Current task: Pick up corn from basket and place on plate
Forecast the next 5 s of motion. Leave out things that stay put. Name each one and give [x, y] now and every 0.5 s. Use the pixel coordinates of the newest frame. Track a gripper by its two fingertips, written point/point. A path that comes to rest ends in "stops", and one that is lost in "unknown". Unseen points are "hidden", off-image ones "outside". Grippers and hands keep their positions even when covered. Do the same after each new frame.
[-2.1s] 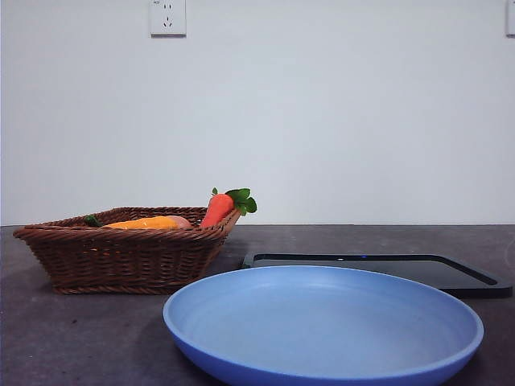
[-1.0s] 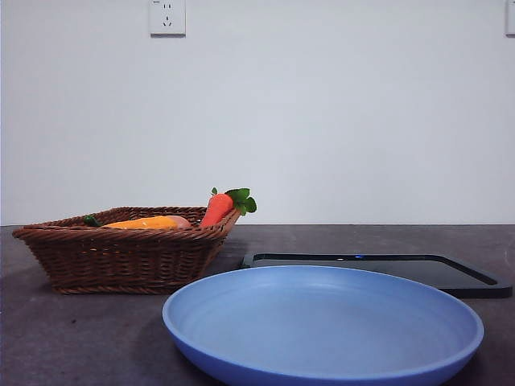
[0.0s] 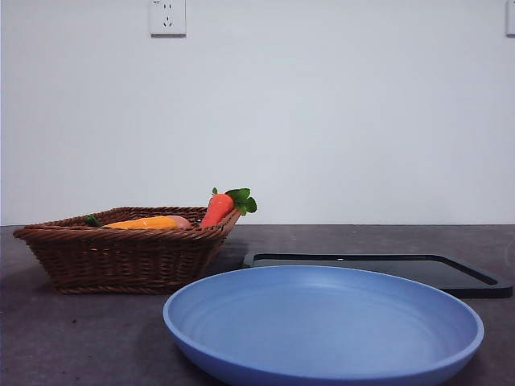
blue plate: [323, 328] [323, 328] [323, 328] [323, 328] [324, 328] [336, 263] [365, 141] [386, 99] [387, 99] [387, 101] [335, 172]
orange corn cob: [137, 231] [137, 231] [137, 231] [137, 231] [137, 231] [137, 231] [137, 231] [136, 231] [134, 232] [128, 218] [177, 41]
left gripper: outside outside outside outside outside outside [86, 140]/[140, 121] [127, 205]/[171, 206] [131, 228]/[163, 234] [132, 212]/[161, 221] [164, 31]/[212, 29]
right gripper: outside [496, 46]/[513, 63] [454, 131]/[483, 147] [386, 269]/[430, 284] [394, 298]/[415, 295] [413, 236]/[422, 234] [447, 116]/[456, 116] [473, 79]/[482, 79] [474, 80]/[483, 80] [473, 81]/[482, 81] [420, 157]/[428, 157]

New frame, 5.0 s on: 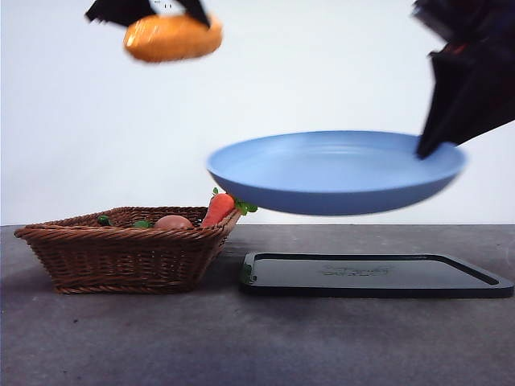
blue plate: [336, 172] [309, 166] [304, 166] [306, 169] [344, 210] [349, 243] [355, 256] stops
orange corn cob: [173, 38] [261, 113] [285, 142] [310, 149] [364, 196] [368, 233] [373, 248] stops
left gripper: [159, 27]/[208, 26] [261, 104]/[306, 102] [264, 132]/[327, 129] [275, 100]/[320, 74] outside outside outside outside outside outside outside
right gripper: [421, 157]/[429, 157] [396, 162]/[405, 164] [391, 164]/[401, 166] [393, 167]/[403, 168] [429, 201]/[437, 206] [424, 232]/[431, 237] [420, 242]/[441, 253] [447, 165]/[474, 178] [480, 2]/[501, 22] [483, 0]/[503, 8] [471, 0]/[492, 6]

